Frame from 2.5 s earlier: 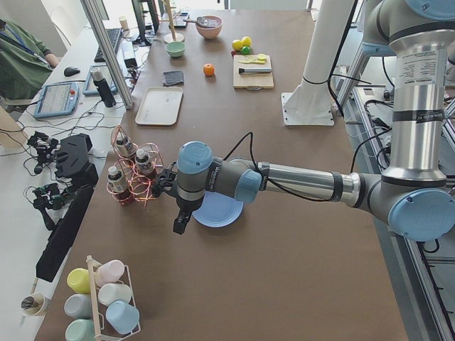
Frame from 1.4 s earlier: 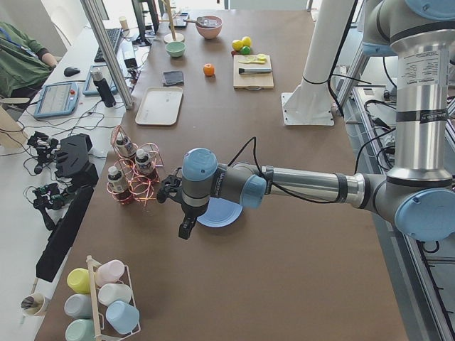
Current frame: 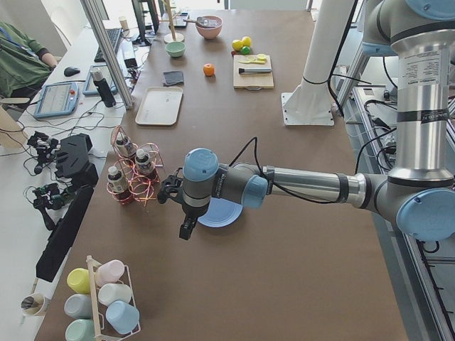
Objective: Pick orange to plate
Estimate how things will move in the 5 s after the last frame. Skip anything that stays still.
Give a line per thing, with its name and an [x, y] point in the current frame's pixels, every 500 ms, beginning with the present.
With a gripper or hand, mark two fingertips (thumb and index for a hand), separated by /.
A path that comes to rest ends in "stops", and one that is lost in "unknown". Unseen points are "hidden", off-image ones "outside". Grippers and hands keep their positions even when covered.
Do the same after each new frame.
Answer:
hand on the right: [55, 63]/[54, 68] [44, 58]/[47, 66] [12, 29]/[10, 27] [4, 17]/[1, 11] [7, 16]/[3, 9] [9, 15]/[5, 9] [11, 15]/[8, 7] [13, 15]/[9, 7] [13, 18]/[6, 9] [19, 33]/[13, 29] [34, 48]/[30, 50]
robot's left gripper: [187, 236]/[198, 213] [187, 236]/[198, 213] [185, 232]/[197, 210] [184, 225]/[194, 202] [178, 226]/[191, 204] [178, 225]/[192, 203] [181, 226]/[193, 204] [188, 221]/[197, 199] [198, 227]/[206, 207] [205, 232]/[213, 212] [210, 233]/[217, 213]
robot's right gripper: [219, 4]/outside [219, 4]/outside [219, 4]/outside [219, 4]/outside [219, 4]/outside [219, 4]/outside [218, 3]/outside [213, 6]/[213, 1] [209, 12]/[210, 6] [206, 15]/[207, 9] [206, 16]/[207, 10]

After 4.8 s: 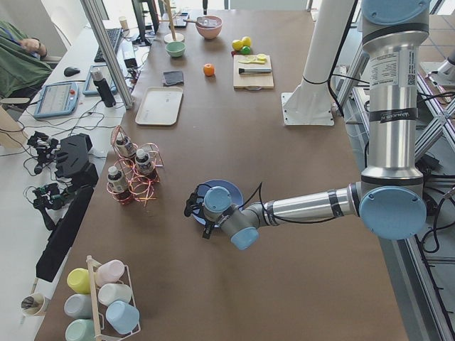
blue plate: [217, 203] [217, 203] [218, 199] [219, 191] [219, 177] [216, 149] [212, 122] [213, 101] [225, 102] [233, 103] [234, 104]
hand on the right: [23, 43]/[18, 43] [48, 54]/[45, 60] [58, 59]/[55, 67] stops
robot's left gripper: [208, 232]/[215, 212] [212, 235]/[219, 216] [218, 231]/[219, 226] [220, 220]/[221, 218] [212, 200]/[212, 199] [204, 162]/[204, 161] [206, 132]/[206, 131] [219, 115]/[219, 114] [234, 114]/[234, 113] [236, 118]/[236, 118] [237, 124]/[237, 114]
robot's right gripper: [206, 16]/[207, 10] [206, 16]/[207, 10] [206, 16]/[207, 10] [206, 16]/[207, 10] [206, 15]/[206, 9] [203, 17]/[204, 10] [201, 32]/[202, 26] [206, 51]/[208, 45] [210, 60]/[212, 52] [208, 66]/[210, 58] [205, 71]/[207, 63]

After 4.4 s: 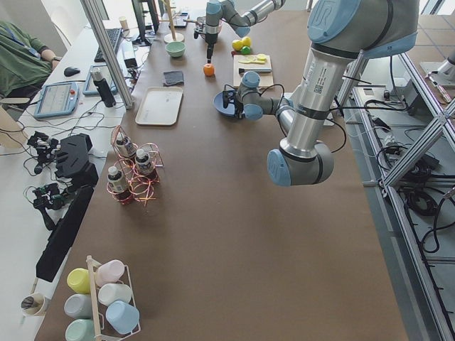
orange: [208, 70] [208, 70] [208, 69] [208, 68] hidden hidden hidden hidden [235, 100] stops
robot's left gripper: [235, 117]/[235, 117] [237, 123]/[236, 116] [239, 125]/[238, 111] [238, 124]/[238, 110] [228, 121]/[229, 107] [204, 127]/[208, 113] [190, 147]/[197, 132] [190, 161]/[196, 147] [190, 163]/[196, 148] [191, 163]/[198, 148] [190, 172]/[198, 156]
robot's right gripper: [209, 64]/[211, 57] [205, 69]/[207, 61] [206, 75]/[208, 67] [206, 74]/[208, 68] [205, 67]/[207, 61] [211, 77]/[213, 71] [225, 94]/[227, 87] [233, 103]/[234, 96] [233, 106]/[234, 98] [229, 101]/[230, 92] [219, 67]/[221, 58]

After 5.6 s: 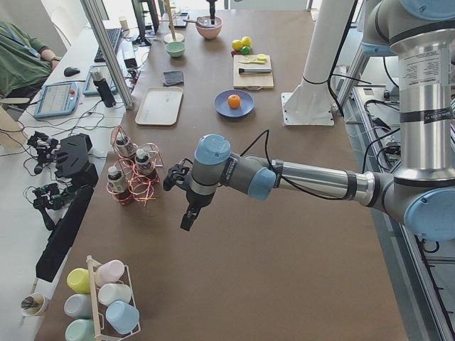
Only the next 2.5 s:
robot's left gripper: [187, 227]/[198, 206] [209, 245]/[216, 218] [207, 252]/[214, 225] [205, 245]/[214, 220] [204, 243]/[213, 218] [203, 242]/[212, 217]
robot's right gripper: [214, 26]/[213, 19] [219, 7]/[219, 1] outside outside stops

